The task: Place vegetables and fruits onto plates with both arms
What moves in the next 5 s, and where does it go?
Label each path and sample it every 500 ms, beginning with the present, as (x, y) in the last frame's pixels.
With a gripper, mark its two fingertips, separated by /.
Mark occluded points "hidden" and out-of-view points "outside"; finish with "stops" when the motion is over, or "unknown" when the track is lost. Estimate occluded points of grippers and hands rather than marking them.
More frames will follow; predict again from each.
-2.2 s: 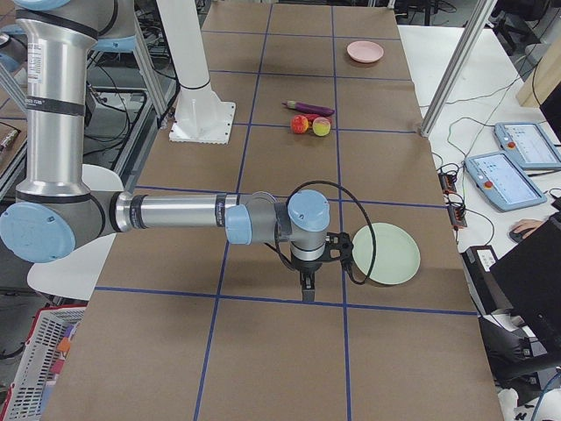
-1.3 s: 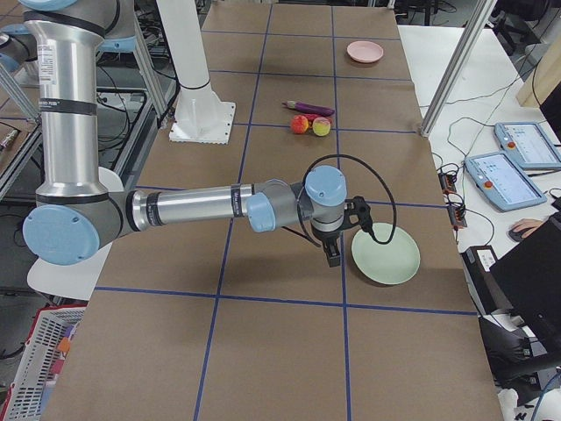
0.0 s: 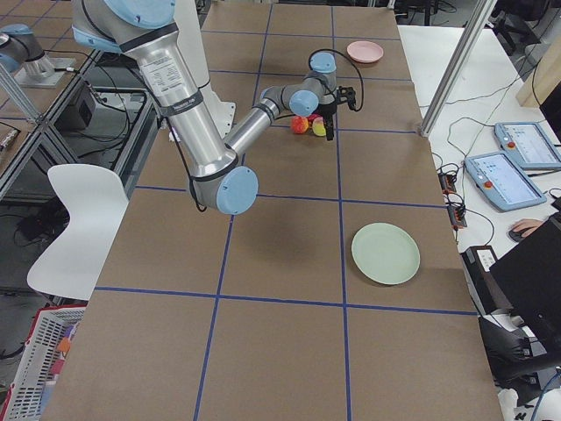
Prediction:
yellow-pink peach: (322, 126) (322, 126) (322, 126) (322, 126) (331, 129) (347, 134) (362, 139) (367, 177) (372, 215) (375, 240) (373, 242)
robot's right gripper: (327, 122)/(330, 138) (325, 111)/(328, 125) (323, 113)/(326, 126) (320, 117)/(323, 129) (318, 119)/(321, 131) (326, 119)/(329, 129) (358, 132)/(364, 144) (374, 182)/(384, 197) (374, 223)/(385, 241) (376, 212)/(385, 235) (377, 186)/(383, 210)

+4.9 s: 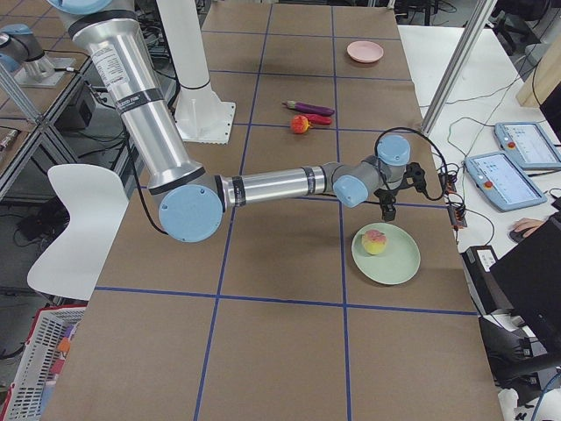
red pomegranate: (300, 125) (300, 125) (300, 125) (300, 125) (300, 125) (300, 124) (300, 124) (324, 128) (353, 137) (374, 186) (383, 237)
robot's right gripper: (378, 193)/(385, 216) (359, 152)/(362, 172) (321, 117)/(322, 132) (305, 108)/(305, 122) (302, 114)/(301, 127) (299, 118)/(299, 131) (300, 119)/(300, 130) (319, 118)/(321, 129) (356, 135)/(362, 148) (381, 177)/(391, 192) (382, 229)/(393, 247)

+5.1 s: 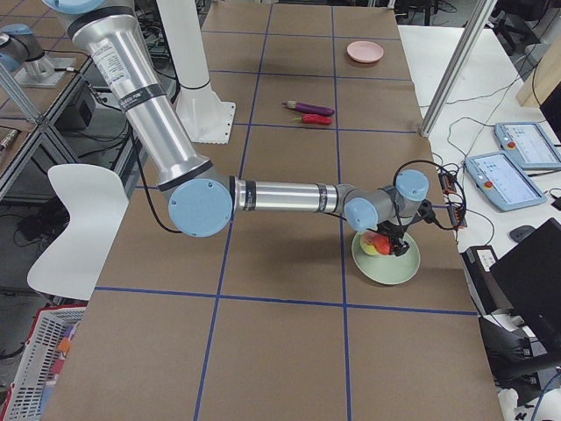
red pomegranate: (384, 244) (386, 254) (388, 265) (389, 271) stops
robot's left gripper: outside outside outside outside outside/(327, 3) (337, 27)/(333, 32) (331, 68)/(328, 76) (323, 97)/(321, 106) (315, 102)/(313, 112) (309, 106)/(307, 115) (307, 107)/(305, 117)
robot's right gripper: (380, 232)/(392, 251) (377, 238)/(389, 262) (381, 223)/(392, 248) (358, 222)/(365, 249) (319, 247)/(323, 277) (315, 253)/(318, 282) (316, 252)/(319, 281) stops

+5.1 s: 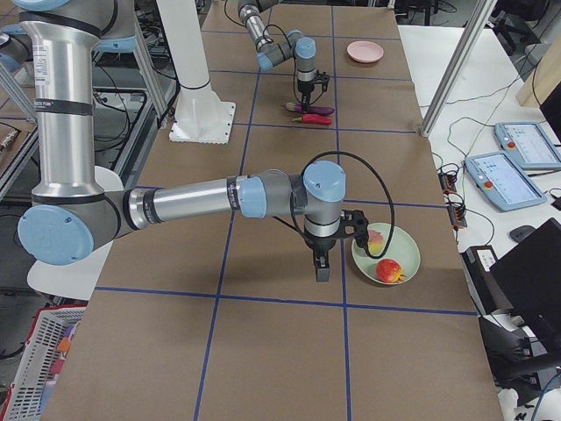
purple eggplant: (309, 109) (321, 100) (342, 75) (363, 46) (369, 39) (365, 45) (360, 50) stops
robot's left gripper: (307, 108)/(305, 116) (317, 103)/(316, 108) (349, 71)/(348, 75) (368, 42)/(366, 46) (364, 39)/(362, 43) (367, 36)/(361, 45) (366, 46)/(365, 55) (350, 81)/(351, 90) (328, 107)/(330, 118) (318, 112)/(320, 124) (313, 116)/(314, 126)

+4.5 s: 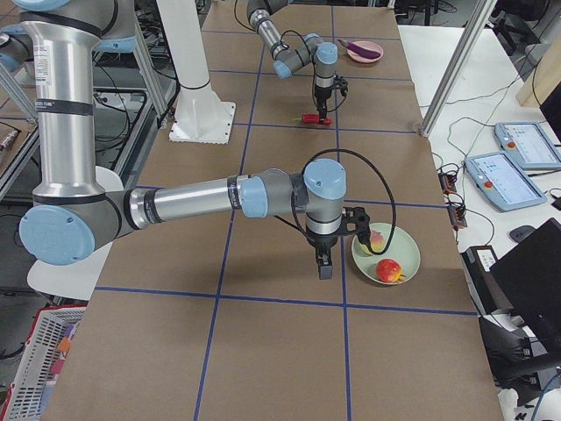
red chili pepper: (315, 119) (317, 116) (319, 113) (333, 97) (366, 62) (377, 42) (367, 38) (366, 43) stops
robot's left gripper: (318, 112)/(320, 124) (313, 116)/(314, 126) (313, 119)/(313, 124) (330, 98)/(329, 103) (369, 58)/(368, 63) (378, 37)/(376, 41) (365, 36)/(362, 42) (365, 31)/(359, 42) (355, 10)/(352, 19) outside/(324, 2) outside

